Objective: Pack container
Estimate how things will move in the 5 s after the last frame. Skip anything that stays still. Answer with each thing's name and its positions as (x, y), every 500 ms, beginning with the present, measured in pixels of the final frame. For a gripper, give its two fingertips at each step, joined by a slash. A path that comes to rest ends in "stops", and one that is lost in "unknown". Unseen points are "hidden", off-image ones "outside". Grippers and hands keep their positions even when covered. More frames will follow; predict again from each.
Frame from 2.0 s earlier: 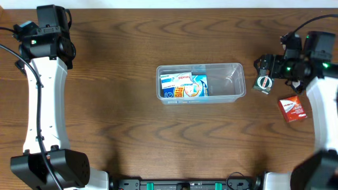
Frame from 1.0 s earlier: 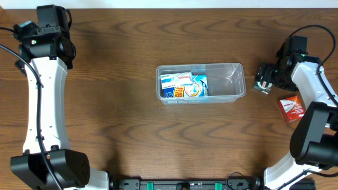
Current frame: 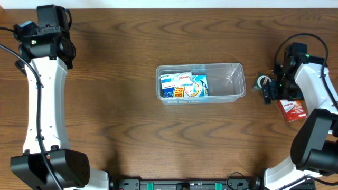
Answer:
robot's right gripper: (268, 102)/(296, 99) (279, 109)/(307, 107) (284, 109)/(311, 107) (281, 107)/(307, 102) (279, 113)/(304, 107) (267, 105)/(290, 94) (247, 80)/(272, 77) (254, 72)/(278, 80) (253, 79)/(274, 87) (258, 80)/(271, 85) (265, 61)/(280, 67)

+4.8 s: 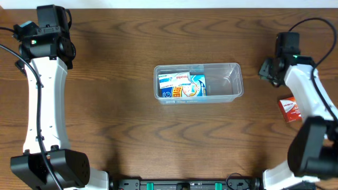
robot's right gripper: (265, 69)/(279, 75) (245, 49)/(262, 53) (194, 64)/(209, 63) (189, 73)/(204, 72) (190, 79)/(204, 77) (190, 81)/(204, 80) (190, 87)/(205, 87) (190, 91)/(205, 91) (186, 91)/(208, 91) (185, 91)/(205, 91) (177, 91)/(197, 91)

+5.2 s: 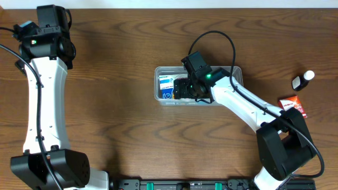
robot's right gripper: (174, 92)/(194, 92) (165, 89)/(186, 89) (177, 77)/(196, 79) (234, 75)/(257, 80) (282, 81)/(306, 94) (291, 84)/(320, 97) (290, 97)/(314, 116) (289, 95)/(307, 117) (293, 95)/(308, 118) (290, 98)/(304, 120) (290, 95)/(303, 117)

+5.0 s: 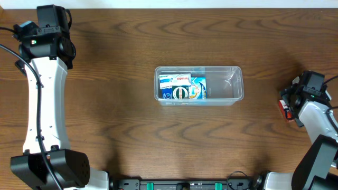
red and white medicine box: (293, 109) (293, 109) (292, 109) (292, 109) (289, 96) (285, 80) (263, 77) (236, 77) (218, 78) (215, 81) (215, 83)
robot's right gripper: (290, 95)/(303, 117) (287, 98)/(300, 120) (286, 99)/(298, 121) (285, 102)/(297, 123) (284, 103)/(296, 121) (271, 79)/(288, 93) (235, 65)/(256, 72) (210, 75)/(231, 75) (209, 79)/(229, 77) (208, 90)/(225, 78) (215, 93)/(225, 73)

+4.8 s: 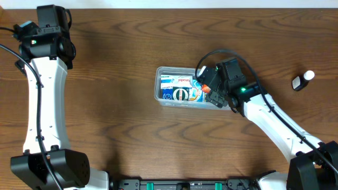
red and white medicine box: (214, 83) (217, 83) (219, 82) (219, 84) (217, 90) (217, 91) stops
robot's right gripper: (212, 94)/(223, 76) (220, 92)/(230, 71) (218, 94)/(227, 71) (217, 96)/(226, 72) (210, 96)/(218, 73) (209, 70)/(209, 70) (204, 83)/(204, 83) (211, 88)/(211, 88) (216, 90)/(216, 90) (219, 89)/(219, 89) (213, 87)/(213, 87)

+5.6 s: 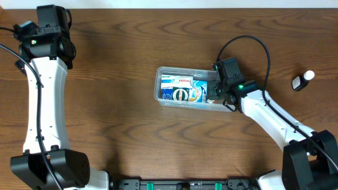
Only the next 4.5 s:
robot's right gripper: (215, 88)/(215, 88) (226, 96)/(226, 96) (227, 94)/(227, 94) (232, 95)/(232, 95) (230, 92)/(230, 92) (229, 89)/(229, 89) (226, 88)/(226, 88) (219, 89)/(219, 89) (206, 86)/(206, 86) (217, 84)/(217, 84)

